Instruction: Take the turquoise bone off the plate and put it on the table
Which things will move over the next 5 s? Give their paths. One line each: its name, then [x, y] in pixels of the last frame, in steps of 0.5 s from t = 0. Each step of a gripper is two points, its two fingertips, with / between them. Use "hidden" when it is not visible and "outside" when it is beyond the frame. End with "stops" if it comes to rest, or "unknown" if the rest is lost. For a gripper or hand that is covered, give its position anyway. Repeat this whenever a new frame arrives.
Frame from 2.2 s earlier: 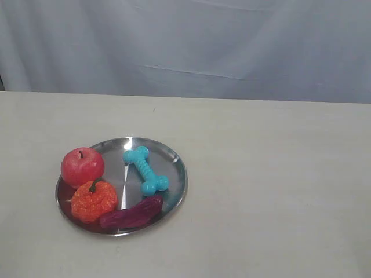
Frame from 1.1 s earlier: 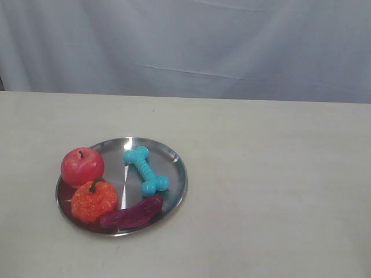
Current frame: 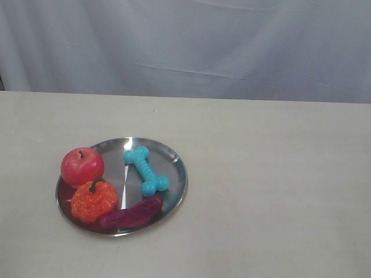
turquoise toy bone: [146, 170] [146, 170] [146, 170] [146, 170] [146, 170] [146, 170] [146, 170] [145, 166] [142, 142] [192, 145] [242, 147]
robot's right gripper: outside [276, 125]/[276, 125] [186, 119]/[186, 119] [161, 155]/[161, 155] [160, 156]/[162, 155] [136, 164]/[162, 153] [133, 175]/[157, 164] [135, 180]/[155, 171] [134, 151]/[149, 146] [170, 121]/[189, 116] [239, 139]/[257, 137]

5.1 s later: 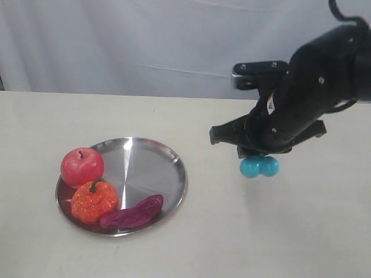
turquoise toy bone: [252, 148] [229, 174] [222, 175] [218, 177] [219, 180] [219, 180] [218, 182] stops
robot's right gripper: [240, 151]/[257, 150] [222, 176]/[237, 177] [214, 180]/[229, 181] [211, 181]/[225, 182] [212, 183]/[226, 183] [212, 183]/[226, 184] [203, 181]/[234, 183] [206, 134]/[239, 137] [293, 58]/[293, 58] outside outside

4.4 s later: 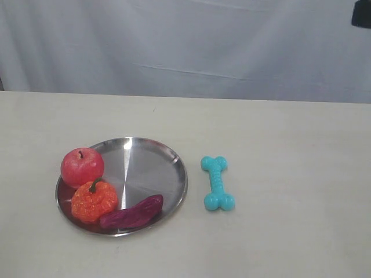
robot's right gripper: [363, 9]/[363, 9] outside outside outside outside outside outside stops

